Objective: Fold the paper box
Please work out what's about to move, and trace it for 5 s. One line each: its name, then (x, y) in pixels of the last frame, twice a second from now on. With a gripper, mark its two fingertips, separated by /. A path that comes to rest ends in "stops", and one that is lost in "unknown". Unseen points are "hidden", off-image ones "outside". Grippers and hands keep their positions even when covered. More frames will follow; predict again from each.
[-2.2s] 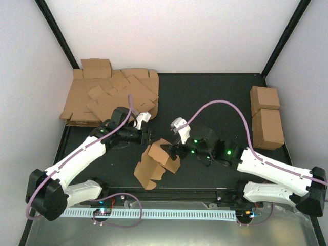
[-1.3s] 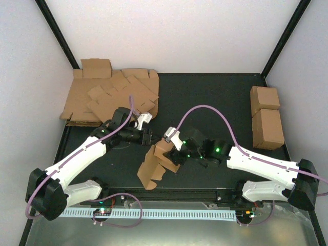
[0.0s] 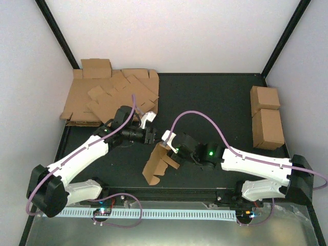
brown cardboard box: (161, 162) (162, 162) (163, 161) (167, 155) (169, 150) (170, 151) (170, 152) (169, 152) (167, 151) (164, 146) (164, 146)
robot's left gripper: (161, 138)/(166, 138) (164, 141)/(168, 141) (158, 137)/(165, 138) (136, 114)/(148, 123) (128, 117)/(143, 125) (142, 132)/(156, 144) (160, 145)/(172, 162) (158, 142)/(170, 158) (149, 137)/(159, 145) (139, 132)/(152, 139) (147, 140)/(149, 141)
robot's right gripper: (168, 150)/(175, 141) (168, 152)/(175, 142) (170, 148)/(177, 139) (177, 145)/(184, 138) (180, 139)/(188, 135) (177, 143)/(183, 143) stops

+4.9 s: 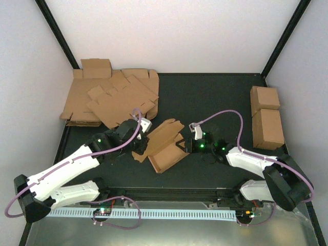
brown cardboard box: (163, 146) (166, 150) (167, 150) (167, 151) (168, 151) (170, 152) (171, 152) (170, 152) stops
robot's left gripper: (144, 138)/(148, 140) (155, 144)/(156, 144) (158, 144)/(158, 144) (159, 144)/(159, 144) (159, 144)/(159, 145) (159, 146)/(159, 146) (159, 145)/(159, 146) (159, 146)/(159, 146) (159, 146)/(159, 146) (160, 147)/(161, 147) (162, 148)/(162, 148)
robot's right gripper: (176, 144)/(182, 144) (178, 148)/(185, 146) (179, 153)/(188, 148) (177, 153)/(188, 145) (179, 146)/(189, 141) (192, 138)/(201, 137) (195, 142)/(200, 145) (190, 144)/(192, 146) (183, 147)/(187, 148) (182, 151)/(187, 150) (182, 153)/(188, 151)

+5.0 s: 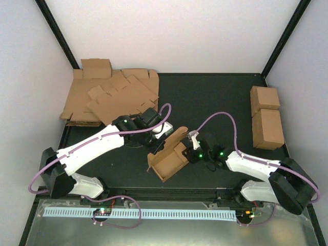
robot's left gripper: (162, 148)/(162, 148) (161, 147)/(162, 147) (160, 144)/(160, 145) (161, 145)/(161, 146) (156, 137)/(164, 143) (139, 132)/(155, 141) (133, 156)/(148, 160) (142, 160)/(158, 170) (146, 158)/(158, 162) (145, 150)/(149, 151) (144, 142)/(146, 142)
robot's right gripper: (182, 153)/(188, 151) (184, 153)/(188, 151) (185, 153)/(186, 152) (183, 153)/(188, 150) (179, 151)/(190, 145) (180, 146)/(194, 140) (178, 144)/(193, 136) (177, 144)/(192, 135) (177, 143)/(192, 135) (179, 142)/(195, 134) (181, 151)/(196, 146)

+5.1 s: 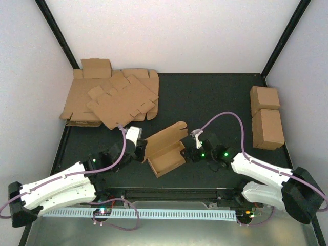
brown cardboard box: (166, 149) (168, 146) (168, 144) (168, 143) (168, 142) (168, 142) (168, 140) (170, 142) (170, 142) (169, 131) (169, 131)
robot's left gripper: (144, 141)/(146, 141) (145, 135)/(147, 136) (146, 130)/(148, 131) (146, 130)/(148, 131) (147, 130)/(149, 130) (146, 129)/(149, 130) (146, 128)/(149, 129) (148, 130)/(151, 131) (145, 134)/(155, 136) (144, 137)/(158, 141) (135, 134)/(151, 139)
robot's right gripper: (181, 153)/(196, 147) (176, 160)/(190, 156) (176, 161)/(191, 156) (186, 145)/(202, 142) (191, 136)/(206, 132) (185, 133)/(198, 126) (182, 130)/(188, 125) (185, 131)/(189, 129) (186, 131)/(188, 131) stops

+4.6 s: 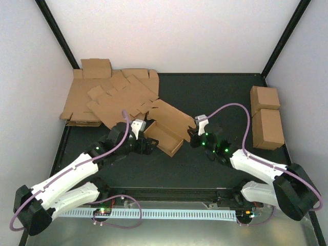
brown cardboard box: (169, 128) (169, 132) (170, 140) (167, 141) (167, 141) (168, 142) (170, 142) (172, 142) (173, 144) (174, 147) (174, 150)
robot's left gripper: (143, 138)/(158, 142) (132, 131)/(148, 136) (135, 130)/(150, 139) (138, 129)/(153, 140) (137, 124)/(152, 130) (146, 127)/(152, 131) (150, 130)/(152, 131) (151, 138)/(152, 138) (155, 139)/(155, 139) (156, 143)/(156, 143) (156, 152)/(157, 152)
robot's right gripper: (188, 131)/(189, 131) (189, 132)/(189, 132) (190, 139)/(190, 138) (187, 138)/(188, 138) (187, 139)/(188, 138) (186, 138)/(187, 138) (187, 138)/(188, 137) (189, 133)/(191, 132) (190, 138)/(192, 138) (191, 141)/(193, 141) (191, 148)/(193, 147)

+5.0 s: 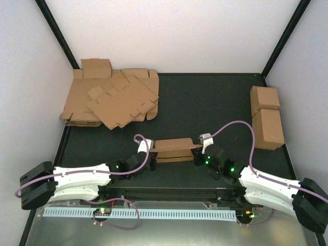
robot's left gripper: (156, 152)/(157, 153) (155, 153)/(157, 154) (154, 153)/(156, 154) (154, 154)/(155, 154) (153, 154)/(155, 154) (153, 154)/(155, 155) (151, 155)/(156, 156) (146, 157)/(158, 160) (134, 147)/(150, 148) (142, 142)/(153, 140) (152, 150)/(157, 149)
robot's right gripper: (191, 148)/(194, 148) (191, 149)/(194, 149) (190, 150)/(196, 149) (188, 156)/(199, 153) (188, 153)/(204, 148) (187, 141)/(199, 139) (186, 144)/(194, 144) (185, 145)/(192, 144) stops

